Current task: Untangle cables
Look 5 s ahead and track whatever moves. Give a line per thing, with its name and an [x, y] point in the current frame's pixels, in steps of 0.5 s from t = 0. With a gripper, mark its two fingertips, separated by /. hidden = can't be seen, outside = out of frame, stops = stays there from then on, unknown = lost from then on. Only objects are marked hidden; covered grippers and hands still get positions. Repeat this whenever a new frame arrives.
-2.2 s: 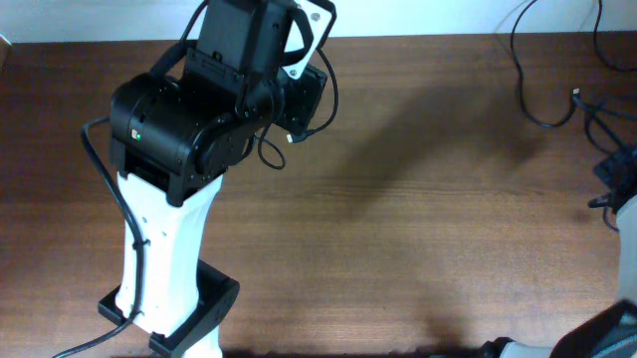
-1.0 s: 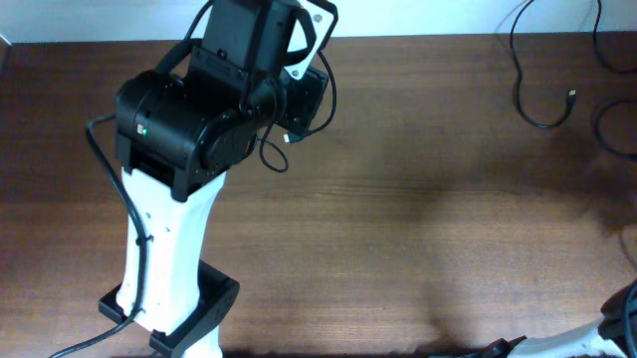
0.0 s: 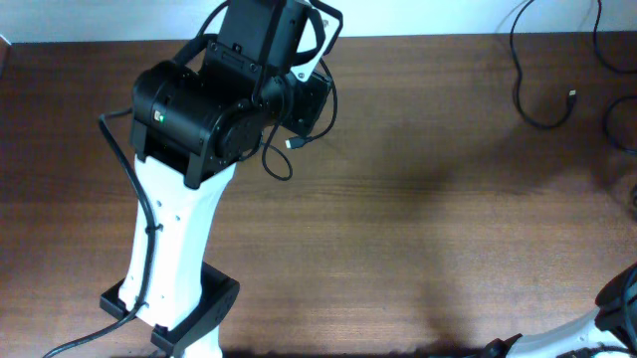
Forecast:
black cable with wide plugs: [269, 144] [282, 151] [296, 157] [315, 164] [343, 170] [360, 172] [367, 173] [369, 174] [370, 175] [408, 158] [502, 174]
robot's left gripper: [306, 82]/[306, 82] [319, 75]/[319, 75] [407, 90]/[407, 90] [383, 54]/[433, 89] [198, 64]/[288, 109] [219, 61]/[302, 102] [229, 67]/[307, 107] [177, 54]/[271, 90] [166, 67]/[260, 103] [166, 71]/[259, 107] [166, 75]/[258, 111]
robot's right gripper: outside outside [598, 89]/outside [594, 98]/outside [405, 127]/[453, 114] [314, 201]/[326, 158] [305, 158]/[314, 112] [281, 154]/[292, 111] [293, 163]/[293, 163] [433, 26]/[433, 26] outside

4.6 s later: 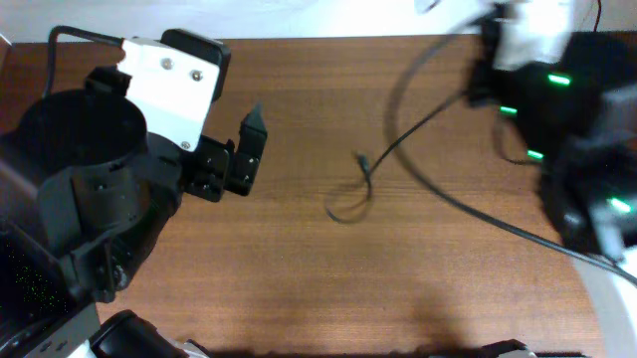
black cable with wide plugs: [418, 154] [523, 179] [546, 190] [568, 200] [577, 207] [559, 209] [557, 211] [555, 214] [539, 224] stops
robot's left gripper: [166, 73]/[258, 109] [166, 75]/[258, 111] [166, 76]/[258, 112] [166, 76]/[258, 112] [167, 76]/[258, 113] [168, 77]/[259, 113] [176, 77]/[265, 114] [177, 76]/[265, 113] [180, 77]/[268, 114] [183, 77]/[270, 115] [189, 74]/[275, 112]
robot's right gripper: [496, 28]/[496, 28] outside outside outside [601, 161]/[601, 161] [548, 215]/[549, 215] [559, 237]/[559, 237] [546, 214]/[569, 255] [613, 150]/[635, 203] [559, 129]/[591, 169] [502, 89]/[554, 89]

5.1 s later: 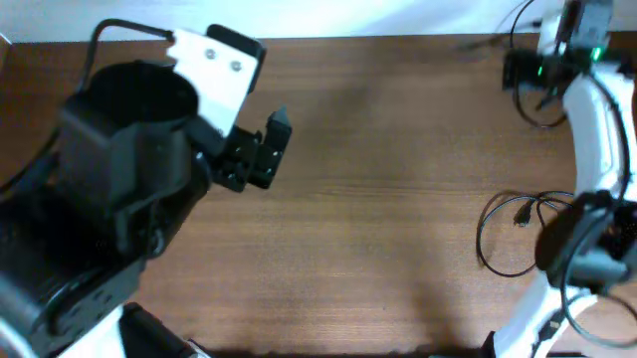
black cable with small silver plug: [557, 62] [557, 62] [557, 62] [557, 62] [565, 70] [545, 85] [481, 151] [456, 177] stops
robot's left gripper: [196, 73]/[280, 111] [207, 73]/[288, 111] [209, 74]/[290, 112] [209, 74]/[290, 112] [210, 74]/[290, 113] [211, 74]/[291, 113] [220, 77]/[298, 118] [221, 77]/[299, 118] [221, 77]/[299, 118] [182, 30]/[275, 60] outside
robot's right gripper: [510, 70]/[562, 68] [481, 87]/[522, 96] [497, 97]/[537, 109] [498, 110]/[530, 118] [506, 124]/[506, 124] [491, 80]/[491, 80] [537, 74]/[537, 74] [464, 136]/[482, 139] [446, 40]/[492, 32] outside [505, 54]/[588, 36]

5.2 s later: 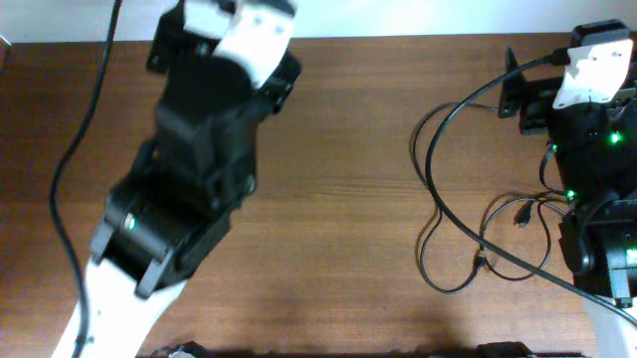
black cable with small silver plug: [456, 177] [456, 177] [456, 177] [456, 177] [456, 177] [473, 122] [497, 73] [547, 64] [589, 93] [586, 107] [592, 119]
robot's left gripper: [178, 10]/[261, 38] [92, 151]/[175, 155] [200, 149]/[258, 173] [193, 150]/[254, 174] [192, 152]/[253, 175] [192, 152]/[253, 175] [192, 152]/[253, 176] [185, 153]/[247, 175] [183, 158]/[244, 180] [183, 161]/[244, 183] [183, 163]/[243, 185]
robot's right gripper: [512, 53]/[595, 39] [492, 96]/[557, 95] [440, 152]/[487, 152] [402, 208]/[440, 213] [441, 217]/[442, 217] [448, 148]/[449, 148] outside [589, 18]/[589, 18] [591, 95]/[592, 96] [549, 109]/[549, 109] [614, 71]/outside

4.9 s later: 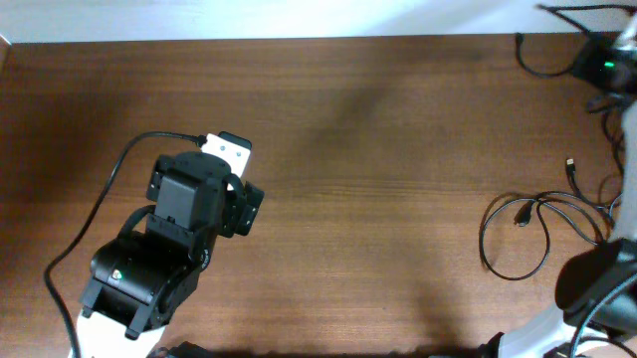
robot's left gripper: [183, 163]/[243, 185] [183, 164]/[243, 186] [182, 165]/[243, 187] [182, 166]/[242, 189] [182, 168]/[242, 190] [182, 168]/[242, 191] [182, 168]/[242, 191] [182, 169]/[242, 192] [182, 171]/[242, 194] [182, 171]/[242, 195] [181, 180]/[240, 203]
robot's right gripper: [581, 58]/[617, 74] [592, 131]/[611, 164] [587, 154]/[574, 189] [596, 172]/[572, 196] [590, 188]/[575, 203] [590, 188]/[578, 200] [586, 196]/[580, 202] [584, 193]/[584, 193] [584, 162]/[575, 182] [578, 169]/[570, 182] [584, 176]/[569, 185]

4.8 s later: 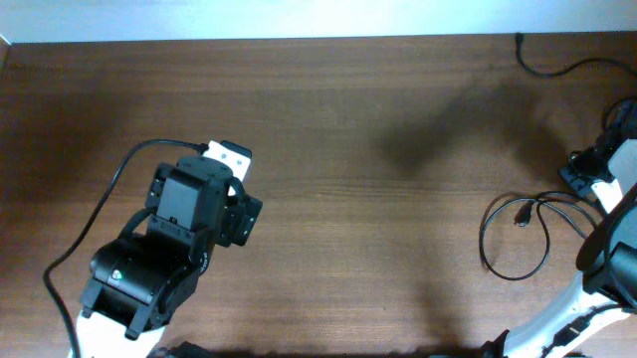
black cable with small silver plug: [593, 119] [593, 113] [583, 99] [573, 85] stops
robot's left gripper: [182, 174]/[241, 197] [181, 180]/[239, 204] [188, 179]/[245, 204] [194, 180]/[250, 205] stops
robot's right gripper: [581, 171]/[567, 181] [577, 183]/[577, 183] [524, 100]/[524, 100] [512, 103]/[512, 103] [522, 85]/[527, 118] [595, 23]/outside [577, 132]/[617, 158] [617, 192]/outside [598, 157]/[628, 193] [584, 173]/[613, 206] [612, 181]/outside

